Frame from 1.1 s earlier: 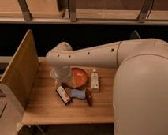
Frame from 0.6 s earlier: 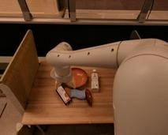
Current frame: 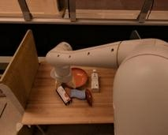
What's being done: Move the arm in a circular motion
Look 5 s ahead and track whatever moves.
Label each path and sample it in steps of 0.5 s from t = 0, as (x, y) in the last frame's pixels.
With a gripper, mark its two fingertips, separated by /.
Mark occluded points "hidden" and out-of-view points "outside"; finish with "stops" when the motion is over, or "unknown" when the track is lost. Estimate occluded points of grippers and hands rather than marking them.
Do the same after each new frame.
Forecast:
robot's right gripper: (58, 88)/(75, 87) (58, 88)/(75, 87) (58, 88)/(75, 86) (73, 75)/(89, 75) (75, 67)/(90, 65) (59, 75)/(73, 68) (63, 83)/(78, 76) (85, 76)/(102, 75) (89, 72)/(107, 73) (98, 67)/(115, 70) (96, 57)/(112, 58)

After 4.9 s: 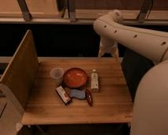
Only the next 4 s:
robot's right gripper: (100, 58)/(116, 59) (79, 62)/(94, 60) (77, 74)/(94, 70) (98, 73)/(115, 70) (92, 63)/(108, 62) (77, 69)/(92, 66) (85, 81)/(102, 79) (96, 74)/(114, 73) (83, 65)/(97, 61)

